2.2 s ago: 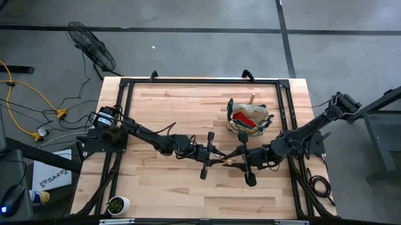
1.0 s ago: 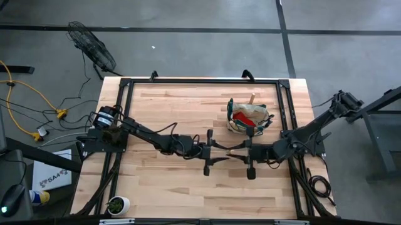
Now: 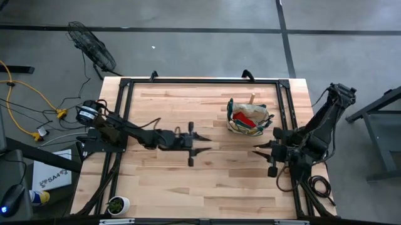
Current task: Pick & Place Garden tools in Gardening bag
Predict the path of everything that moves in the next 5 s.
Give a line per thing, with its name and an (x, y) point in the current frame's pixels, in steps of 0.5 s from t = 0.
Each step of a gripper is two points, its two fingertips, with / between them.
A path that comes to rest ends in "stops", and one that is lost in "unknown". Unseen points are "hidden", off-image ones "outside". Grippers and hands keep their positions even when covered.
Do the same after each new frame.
wooden-handled garden tool: (257, 149) (256, 146) (254, 143) (253, 140) (249, 136) (249, 141) (248, 145) (247, 144) (248, 140) (247, 134) (248, 130)
robot's left gripper: (212, 141)/(212, 148) (201, 138)/(201, 144) (201, 137)/(201, 143) (192, 130)/(192, 135) (189, 130)/(189, 135) stops
robot's right gripper: (253, 150)/(253, 147) (257, 144)/(257, 141) (255, 142)/(255, 139) (250, 141)/(250, 138) (246, 137)/(246, 134) (246, 141)/(245, 139) (244, 147)/(243, 144) (243, 146)/(242, 143) (245, 141)/(245, 138) (244, 137)/(244, 134) (243, 133)/(243, 130)

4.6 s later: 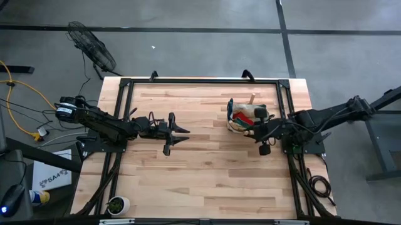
wooden-handled garden tool: (247, 133) (248, 129) (250, 123) (250, 122) (251, 121) (251, 124) (249, 130) (250, 130) (252, 127) stops
robot's left gripper: (190, 133)/(189, 138) (190, 133)/(189, 138) (190, 133)/(189, 138) (190, 133)/(189, 138) (190, 134)/(189, 138) (190, 131)/(190, 136) (190, 131)/(190, 136) (190, 131)/(190, 136) (181, 121)/(182, 126) (169, 120)/(170, 125) (168, 121)/(169, 126)
robot's right gripper: (244, 135)/(244, 132) (243, 132)/(243, 129) (245, 128)/(245, 125) (246, 126)/(246, 122) (245, 124)/(245, 120) (249, 123)/(249, 123) (244, 132)/(244, 132) (249, 127)/(249, 127) (256, 122)/(256, 122) (252, 131)/(252, 131) (251, 140)/(251, 140)

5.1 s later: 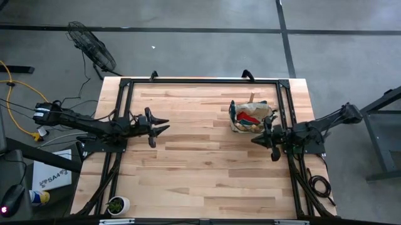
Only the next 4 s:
robot's left gripper: (168, 122)/(169, 126) (165, 120)/(166, 124) (159, 120)/(159, 124) stops
robot's right gripper: (251, 141)/(251, 141) (254, 139)/(253, 139) (255, 144)/(255, 144) (256, 147)/(256, 147) (252, 136)/(252, 136) (251, 130)/(251, 130) stops

